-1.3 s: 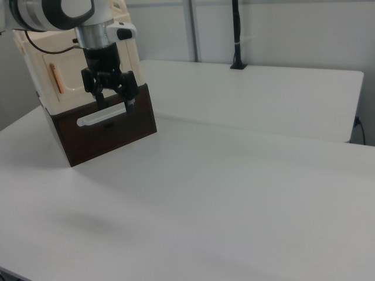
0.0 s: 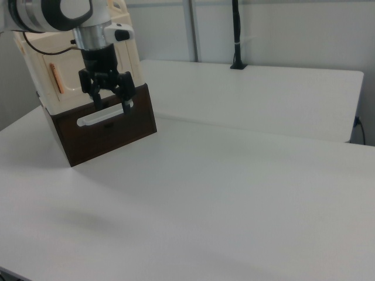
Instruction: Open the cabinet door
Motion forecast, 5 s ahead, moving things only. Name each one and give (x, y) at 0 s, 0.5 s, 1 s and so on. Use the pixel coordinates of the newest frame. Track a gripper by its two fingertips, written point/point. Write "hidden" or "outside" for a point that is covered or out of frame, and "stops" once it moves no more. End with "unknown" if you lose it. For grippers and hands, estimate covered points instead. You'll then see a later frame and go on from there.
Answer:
gripper: (128, 112)/(102, 108) (110, 96)/(83, 96) (85, 78)/(57, 81) (73, 73)/(50, 78) (64, 75)/(50, 79) (60, 77)/(55, 79) (62, 80)/(57, 81) (75, 84)/(56, 88) (70, 64)/(41, 66) (53, 48)/(26, 47) (54, 55)/(29, 53)

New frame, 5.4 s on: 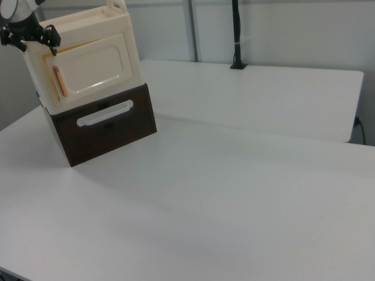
cream cabinet door with orange handle: (92, 68) (92, 68) (92, 68) (92, 68) (95, 68) (106, 70) (118, 70) (143, 66) (154, 63) (156, 62) (157, 62)
gripper: (55, 53)/(26, 53) (54, 58)/(24, 63) (48, 52)/(17, 58) (44, 54)/(13, 61) (46, 57)/(16, 64) (63, 59)/(33, 66) (102, 62)/(72, 68) (137, 65)/(107, 72) (138, 78)/(109, 83) (128, 93)/(99, 96) (137, 109)/(111, 106)

